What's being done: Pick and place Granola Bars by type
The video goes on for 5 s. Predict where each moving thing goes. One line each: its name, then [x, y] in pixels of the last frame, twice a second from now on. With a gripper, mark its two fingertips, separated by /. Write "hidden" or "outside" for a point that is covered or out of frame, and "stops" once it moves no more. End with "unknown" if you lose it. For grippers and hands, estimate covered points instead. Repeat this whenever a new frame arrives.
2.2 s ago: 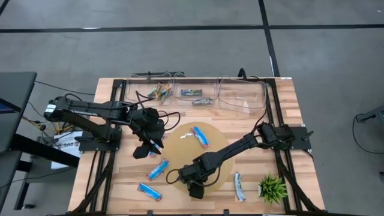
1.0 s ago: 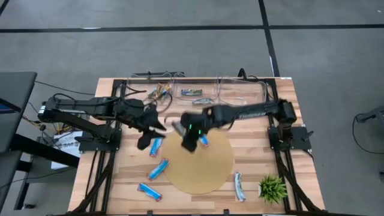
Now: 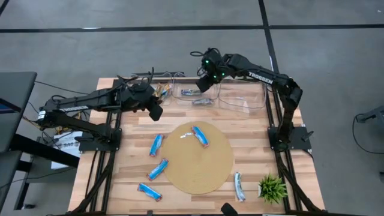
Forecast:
blue granola bar: [157, 145] [157, 145] [157, 145] [156, 145] [156, 145] [155, 145] [169, 134] [186, 121] [203, 108] [207, 105] [208, 106]
robot's left gripper: [160, 99]/[162, 101] [160, 104]/[163, 107] [153, 124]/[157, 127] [157, 133]/[162, 138] [151, 141]/[157, 145] [153, 147]/[158, 150] [164, 144]/[166, 145] [199, 113]/[201, 115] [208, 108]/[209, 109] [209, 110]/[210, 111] [211, 110]/[212, 111]
robot's right gripper: [205, 83]/[206, 82] [199, 92]/[203, 88] [198, 114]/[199, 108] [216, 122]/[216, 116] [226, 128]/[227, 122] [228, 128]/[229, 123] [228, 128]/[229, 123] [236, 109]/[239, 106] [222, 102]/[225, 99] [211, 106]/[213, 102] [207, 104]/[209, 100]

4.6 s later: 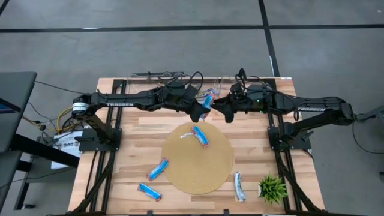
blue granola bar: [207, 105] [208, 106] [209, 107] hidden hidden hidden [227, 98] stops
blue granola bar: [158, 169] [158, 169] [158, 169] [158, 169] [158, 169] [158, 169] [158, 169] [158, 169] [158, 169] [159, 168] [168, 151]
robot's left gripper: [209, 110]/[210, 111] [211, 110]/[212, 111] [206, 105]/[209, 107] [206, 109]/[209, 113] [207, 116]/[209, 120] [197, 123]/[201, 127] [169, 143]/[172, 148] [154, 160]/[160, 166] [152, 168]/[158, 174] [156, 170]/[158, 173] [168, 154]/[169, 155]
robot's right gripper: [211, 106]/[212, 102] [207, 103]/[209, 100] [211, 105]/[211, 104] [232, 89]/[233, 89] [238, 85]/[240, 84] [229, 90]/[234, 87] [229, 110]/[232, 105] [228, 115]/[232, 109] [227, 114]/[231, 108] [228, 114]/[230, 109] [225, 115]/[227, 109]

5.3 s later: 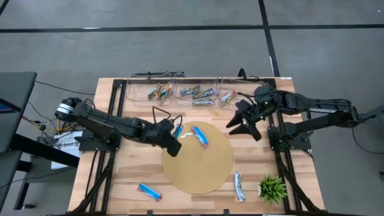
blue granola bar: [176, 135] [188, 116] [195, 96] [198, 101] [199, 104] [204, 104] [214, 98] hidden hidden [233, 89] [233, 89]
robot's left gripper: [176, 141]/[177, 142] [192, 122]/[193, 123] [199, 98]/[199, 99] [201, 106]/[201, 107] [202, 110]/[202, 110] [201, 108]/[202, 109] [194, 112]/[197, 115] [177, 134]/[179, 139] [171, 142]/[173, 147] [160, 149]/[162, 155] [149, 167]/[148, 175]
robot's right gripper: [229, 133]/[227, 127] [224, 107]/[226, 102] [223, 97]/[226, 94] [207, 99]/[208, 95] [195, 103]/[196, 98] [195, 102]/[195, 101] [219, 92]/[220, 91] [241, 82]/[242, 81] [237, 86]/[243, 82] [222, 111]/[224, 104] [229, 137]/[228, 129]

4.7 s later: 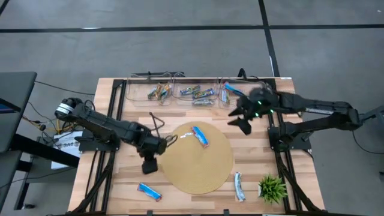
blue granola bar: [149, 192] [149, 192] hidden [151, 194] [178, 160] [200, 129] [205, 125] [208, 126] hidden [235, 98] [237, 97]
robot's left gripper: [153, 159]/[154, 165] [148, 181]/[146, 188] [150, 192]/[148, 200] [152, 194]/[151, 196] [175, 163]/[175, 164] [205, 127]/[205, 127] [209, 127]/[209, 128] [209, 127]/[209, 128] [207, 122]/[209, 126] stops
robot's right gripper: [227, 124]/[228, 116] [228, 145]/[227, 137] [229, 153]/[228, 145] [230, 153]/[228, 147] [225, 145]/[224, 139] [220, 127]/[219, 122] [206, 125]/[206, 120] [201, 123]/[201, 121] [209, 123]/[210, 122] [227, 96]/[228, 96] [239, 83]/[240, 82]

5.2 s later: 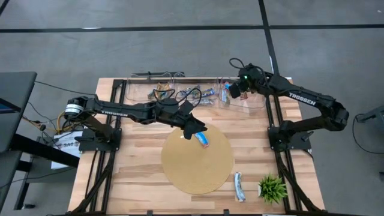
blue granola bar: [200, 136] [200, 136] [200, 136] [200, 136] [200, 136] [200, 136] [200, 137] [203, 133] [208, 108] [208, 112] [211, 113]
robot's left gripper: [205, 125]/[207, 129] [205, 125]/[207, 129] [195, 130]/[197, 136] [192, 130]/[192, 138] [198, 132]/[196, 139] [198, 133]/[196, 140] [200, 138]/[200, 141] [204, 135]/[204, 135] [208, 109]/[208, 109] [210, 113]/[210, 113] [212, 114]/[212, 114]
robot's right gripper: [238, 83]/[240, 82] [236, 86]/[242, 82] [228, 97]/[233, 91] [228, 125]/[230, 118] [229, 134]/[231, 126] [229, 134]/[231, 127] [229, 134]/[231, 127] [229, 128]/[233, 122] [219, 119]/[223, 112] [213, 111]/[217, 104] [212, 108]/[216, 102]

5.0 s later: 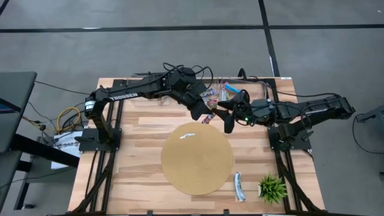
blue granola bar: [211, 113] [214, 113] [230, 97] [240, 85] [233, 95] stops
light blue and white granola bar: [239, 187] [239, 187] [239, 187] [239, 187] [239, 187] [239, 187] [239, 187] [239, 187] [239, 187] [231, 181] [208, 150]
robot's left gripper: [212, 114]/[212, 114] [212, 111]/[213, 112] [205, 109]/[208, 114] [203, 111]/[206, 116] [204, 115]/[206, 120] [193, 125]/[194, 130] [177, 143]/[176, 146] [171, 157]/[169, 161] [169, 157]/[168, 162] [171, 153]/[170, 157] [184, 138]/[185, 142]
robot's right gripper: [212, 108]/[216, 102] [214, 108]/[215, 107] [232, 93]/[232, 93] [244, 81]/[247, 80] [236, 93]/[243, 89] [238, 137]/[244, 133] [230, 173]/[239, 170] [233, 184]/[242, 182] [234, 190]/[242, 188] [230, 186]/[230, 186] [205, 155]/[205, 155]

